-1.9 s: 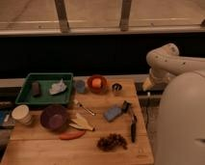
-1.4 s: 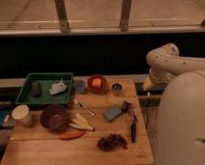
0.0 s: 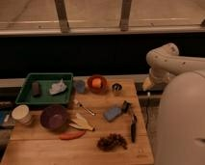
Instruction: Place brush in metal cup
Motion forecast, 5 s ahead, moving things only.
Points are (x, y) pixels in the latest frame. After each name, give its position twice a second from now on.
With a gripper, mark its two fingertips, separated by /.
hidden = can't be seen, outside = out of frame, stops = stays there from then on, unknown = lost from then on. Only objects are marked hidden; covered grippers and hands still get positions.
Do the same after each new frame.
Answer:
robot's right gripper: (145, 89)/(166, 82) (134, 94)/(152, 85) (129, 107)/(146, 97) (131, 112)/(148, 105) (129, 117)/(145, 109) (128, 123)/(143, 113) (128, 122)/(143, 113) (127, 121)/(141, 112) (126, 121)/(140, 112) (130, 119)/(135, 115) (132, 115)/(133, 114)

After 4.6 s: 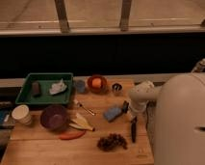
black-handled dish brush: (132, 120) (134, 118) (135, 108) (134, 98) (133, 95) (134, 96) (133, 96) (129, 94) (127, 94) (125, 95) (124, 95)
robot's right gripper: (130, 118)/(134, 116) (132, 114)/(133, 113) (133, 104)/(134, 103) (132, 94)/(132, 94) (131, 92)/(131, 91) (132, 92)/(132, 92) (130, 92)/(131, 92) (127, 91)/(127, 91) (124, 91)/(125, 90) (120, 95)/(126, 89) (115, 99)/(125, 87)

